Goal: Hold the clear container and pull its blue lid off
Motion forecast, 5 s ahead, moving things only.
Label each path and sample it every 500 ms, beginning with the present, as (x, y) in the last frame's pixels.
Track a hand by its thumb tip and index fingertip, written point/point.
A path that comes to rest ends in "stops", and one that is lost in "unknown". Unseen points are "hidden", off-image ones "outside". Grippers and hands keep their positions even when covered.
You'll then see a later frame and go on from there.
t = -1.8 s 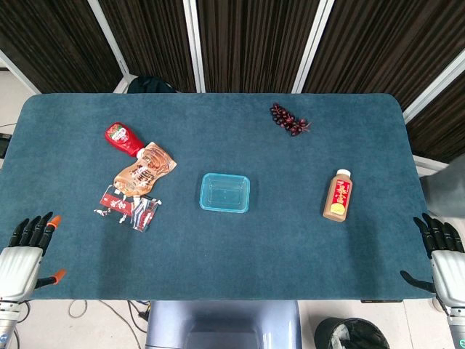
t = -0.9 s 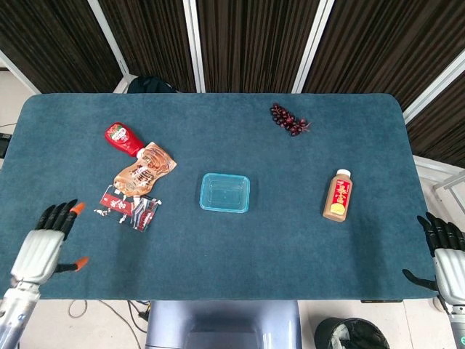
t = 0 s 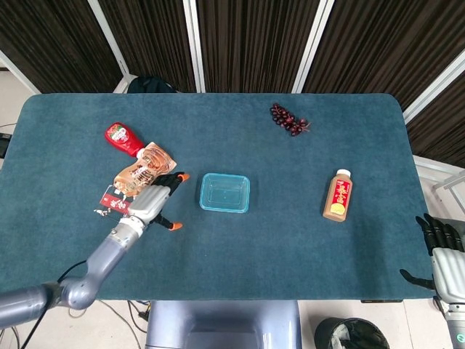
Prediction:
clear plastic container: (225, 193) (225, 193) (225, 193) (228, 191) (233, 202) (239, 216) (243, 224) (245, 228) (247, 231) (251, 233) (252, 235)
translucent blue lid: (225, 193) (225, 193) (225, 193) (228, 190) (233, 201) (239, 216) (243, 223) (245, 227) (247, 230) (251, 233) (252, 234)
left robot hand: (182, 225)/(188, 175) (200, 214)/(209, 168) (213, 213)/(225, 169) (223, 210)/(233, 168) (224, 220)/(240, 179) (227, 233)/(247, 193) (230, 241)/(252, 201) (231, 244)/(255, 205) (233, 247)/(257, 209) (235, 249)/(260, 212) (237, 251)/(262, 212)
right robot hand: (400, 270)/(416, 217) (402, 269)/(418, 216) (402, 269)/(419, 216) (402, 270)/(419, 217) (396, 270)/(411, 216) (365, 270)/(373, 216) (321, 268)/(323, 215) (288, 269)/(290, 217) (272, 265)/(278, 214) (265, 261)/(275, 211) (264, 261)/(275, 211)

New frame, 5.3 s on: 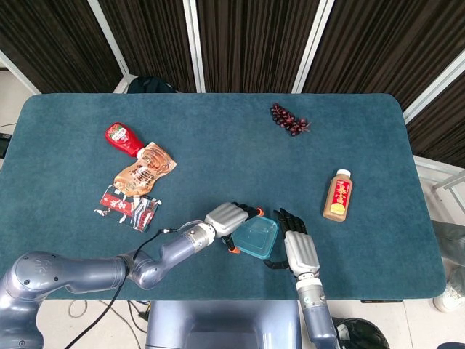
right robot hand: (264, 260)/(275, 211) (265, 260)/(276, 211) (264, 259)/(278, 209) (264, 257)/(280, 208) (264, 257)/(283, 208) (264, 252)/(283, 202) (266, 252)/(285, 202) (265, 252)/(284, 203) (264, 254)/(280, 201) (264, 254)/(266, 228) (264, 254)/(266, 234)

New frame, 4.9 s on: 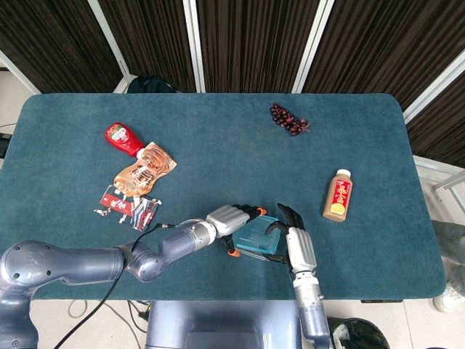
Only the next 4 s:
translucent blue lid: (257, 233) (256, 231) (261, 225) (271, 215) (292, 201) (325, 180) (357, 204) (354, 225) (355, 225)
left robot hand: (239, 255)/(265, 213) (236, 252)/(262, 211) (240, 241)/(265, 196) (236, 232)/(260, 186) (227, 225)/(249, 176) (209, 222)/(230, 172) (189, 229)/(207, 177) (166, 237)/(180, 183) (149, 244)/(159, 188)
right robot hand: (263, 254)/(266, 233) (267, 252)/(268, 236) (273, 244)/(275, 233) (281, 233)/(284, 225) (293, 214)/(299, 212) (325, 191)/(331, 189) (356, 196)/(385, 158) (364, 212)/(392, 165) (368, 227)/(393, 176)

